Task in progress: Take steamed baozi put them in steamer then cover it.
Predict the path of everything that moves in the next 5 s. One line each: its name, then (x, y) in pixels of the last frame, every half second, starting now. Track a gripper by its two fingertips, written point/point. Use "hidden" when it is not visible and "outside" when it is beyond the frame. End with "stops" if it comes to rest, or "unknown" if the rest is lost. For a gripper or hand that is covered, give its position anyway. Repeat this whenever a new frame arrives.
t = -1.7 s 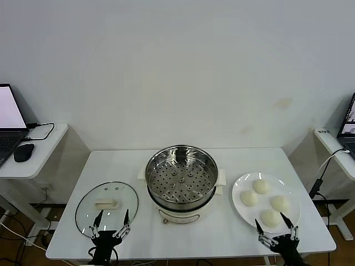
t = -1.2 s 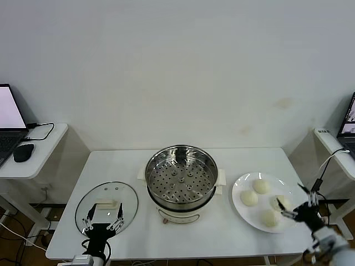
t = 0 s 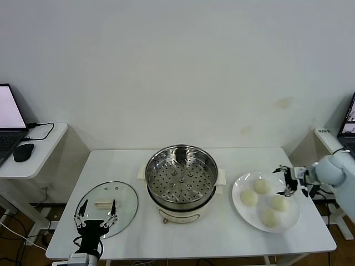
white baozi: (261, 186) (261, 186) (261, 186) (261, 186) (263, 181) (237, 160) (211, 139) (183, 154) (178, 161) stops
robot's left gripper: (87, 201)/(113, 201) (84, 200)/(111, 200) (83, 199)/(110, 199) (83, 199)/(110, 199) (84, 197)/(111, 198) (84, 195)/(111, 196) (81, 194)/(109, 195) (80, 194)/(107, 195) (80, 195)/(107, 195) (79, 194)/(106, 194) (75, 190)/(103, 191)
robot's right gripper: (269, 174)/(273, 193) (263, 179)/(267, 197) (260, 179)/(264, 196) (261, 183)/(264, 192) (265, 172)/(268, 182) (243, 140)/(247, 151) (197, 139)/(203, 150) (176, 155)/(185, 161) (174, 160)/(184, 164) (174, 152)/(191, 161) (208, 142)/(222, 159)

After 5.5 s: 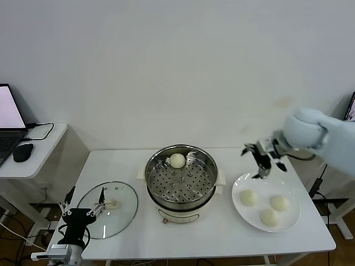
white baozi: (249, 198) (249, 198) (249, 198) (249, 198) (248, 198) (251, 196) (253, 168) (210, 153) (176, 163) (165, 171) (164, 173)
robot's right gripper: (251, 167)/(259, 188) (266, 184)/(271, 206) (258, 188)/(263, 208) (249, 188)/(254, 207) (248, 191)/(252, 207) (254, 189)/(257, 201) (246, 153)/(248, 167) (198, 145)/(201, 160) (170, 162)/(171, 176) (165, 166)/(166, 181) (172, 155)/(175, 175)

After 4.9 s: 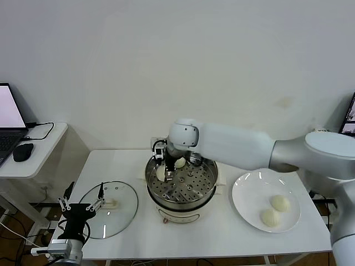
white baozi: (271, 218) (271, 218) (271, 218) (271, 218) (271, 218) (271, 218) (271, 218) (271, 211) (261, 181) (224, 158) (195, 165)
robot's left gripper: (73, 183)/(102, 183) (75, 183)/(103, 184) (79, 185)/(107, 187) (80, 188)/(108, 189) (79, 188)/(107, 189) (78, 188)/(106, 189) (79, 188)/(107, 189) (79, 187)/(107, 188) (79, 185)/(107, 187) (76, 185)/(104, 186) (74, 185)/(103, 185)
robot's right gripper: (167, 158)/(169, 178) (212, 153)/(219, 174) (260, 180)/(269, 202) (284, 210)/(293, 233) (277, 208)/(285, 230) (271, 208)/(278, 229) (270, 212)/(275, 228) (270, 207)/(274, 221) (261, 169)/(265, 182) (213, 143)/(218, 158) (181, 165)/(191, 176)

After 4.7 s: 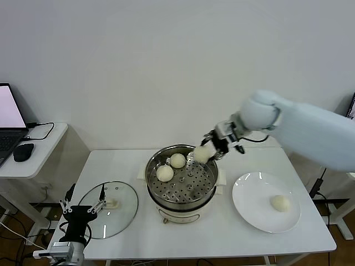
white baozi: (202, 154) (189, 172) (179, 186) (179, 189) stops
white baozi: (280, 203) (280, 203) (280, 203) (280, 203) (280, 203) (280, 203) (280, 203) (280, 203) (280, 203) (279, 202) (277, 190)
robot's left gripper: (74, 185)/(103, 186) (74, 186)/(103, 185) (75, 187)/(103, 187) (74, 187)/(102, 187) (77, 185)/(104, 186) (82, 187)/(109, 188) stops
robot's right gripper: (196, 152)/(203, 165) (176, 172)/(188, 181) (174, 184)/(188, 191) (174, 177)/(194, 187) (214, 149)/(227, 168) (267, 167)/(275, 189) (287, 188)/(293, 209) (288, 196)/(293, 216) (281, 195)/(285, 214) (279, 196)/(282, 210) (281, 193)/(283, 205)

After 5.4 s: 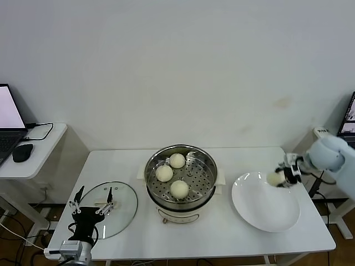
white baozi: (275, 178) (232, 153) (207, 160) (196, 169) (196, 173) stops
robot's left gripper: (84, 187)/(111, 189) (84, 187)/(111, 188) (80, 186)/(108, 187) (79, 186)/(106, 187) (78, 186)/(106, 186) (79, 186)/(106, 187) (83, 190)/(110, 191) (79, 189)/(105, 196) (90, 198)/(102, 211) (101, 199)/(106, 212) (102, 191)/(105, 204)
robot's right gripper: (271, 170)/(273, 183) (227, 146)/(228, 160) (201, 159)/(201, 172) (200, 165)/(200, 179) (198, 158)/(198, 178) (204, 146)/(198, 168) (218, 136)/(202, 153) (263, 165)/(240, 172) (306, 186)/(280, 186) (322, 201)/(294, 198) (324, 209)/(296, 205)

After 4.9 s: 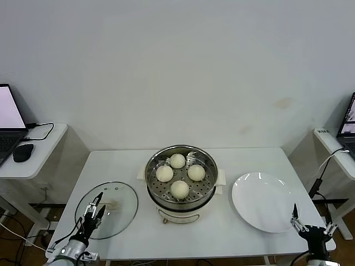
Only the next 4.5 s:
glass lid with cream handle: (106, 210) (106, 210) (106, 210) (95, 203) (91, 189) (110, 174) (147, 171) (171, 168) (180, 169) (180, 172)
robot's left gripper: (102, 193)/(105, 205) (103, 185)/(106, 198) (104, 187)/(106, 194) (99, 188)/(99, 189) (81, 167)/(81, 168) (105, 149)/(106, 151) (145, 147)/(146, 149) (170, 144)/(171, 145) (180, 144)/(180, 146) (179, 147)/(179, 148)
robot's right gripper: (324, 208)/(296, 204) (322, 210)/(294, 206) (319, 211)/(292, 208) (315, 211)/(288, 208) (310, 211)/(283, 210) (298, 211)/(271, 211) (284, 214)/(259, 215) (277, 215)/(253, 217) (271, 215)/(248, 218) (269, 216)/(246, 218)

